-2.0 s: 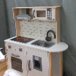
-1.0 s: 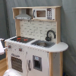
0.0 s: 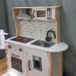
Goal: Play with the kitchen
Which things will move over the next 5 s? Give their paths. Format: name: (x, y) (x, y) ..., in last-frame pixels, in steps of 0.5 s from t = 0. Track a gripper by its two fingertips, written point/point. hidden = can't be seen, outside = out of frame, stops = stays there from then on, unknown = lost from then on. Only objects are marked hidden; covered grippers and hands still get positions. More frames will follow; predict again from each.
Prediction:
gripper: (9, 35)/(10, 43) (10, 32)/(11, 40) (13, 30)/(14, 38) (18, 29)/(17, 36) (23, 29)/(21, 36) (27, 28)/(24, 35) (30, 29)/(27, 36) (33, 32)/(29, 38) (37, 35)/(32, 40) (39, 37)/(33, 41) (41, 37)/(35, 41)

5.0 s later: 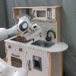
small steel pot: (42, 45) (42, 45) (42, 45) (42, 45) (42, 45) (41, 44) (40, 40) (34, 37) (30, 35) (26, 35) (24, 35)
gripper: (41, 37)/(35, 41) (41, 41)/(35, 44) (41, 44)/(35, 46) (42, 45)/(35, 47) (41, 45)/(35, 46) (37, 44)/(37, 44) (35, 41)/(35, 41) (30, 37)/(30, 37) (25, 36)/(25, 36) (21, 35)/(21, 35) (20, 35)/(20, 35)

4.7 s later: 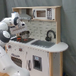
small steel pot: (25, 35) (23, 35) (21, 35) (19, 35) (19, 36) (18, 36) stops
gripper: (21, 35)/(21, 35) (19, 34)/(19, 34) (16, 35)/(16, 35) (15, 36)/(15, 36) (15, 36)/(15, 36) (16, 37)/(12, 38) (17, 34)/(12, 36) (17, 32)/(11, 35) (17, 31)/(12, 34) (17, 29)/(12, 33) (16, 27)/(11, 32)

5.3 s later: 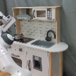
gripper: (15, 26)/(11, 31) (14, 25)/(10, 31) (12, 24)/(9, 30) (10, 24)/(8, 30) (6, 23)/(5, 30) (4, 22)/(3, 29) (2, 22)/(3, 29) (0, 25)/(2, 31) outside/(0, 31) outside outside

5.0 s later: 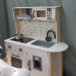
gripper: outside outside outside outside outside outside outside outside outside outside outside/(3, 46)

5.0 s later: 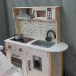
gripper: outside/(3, 46) (2, 46)/(6, 47) (4, 46)/(8, 47) (6, 47)/(10, 49) (8, 48)/(12, 50) (11, 49)/(15, 52) (13, 50)/(17, 53) (14, 50)/(18, 53) (15, 49)/(20, 52) (16, 49)/(21, 52) (17, 48)/(22, 52)

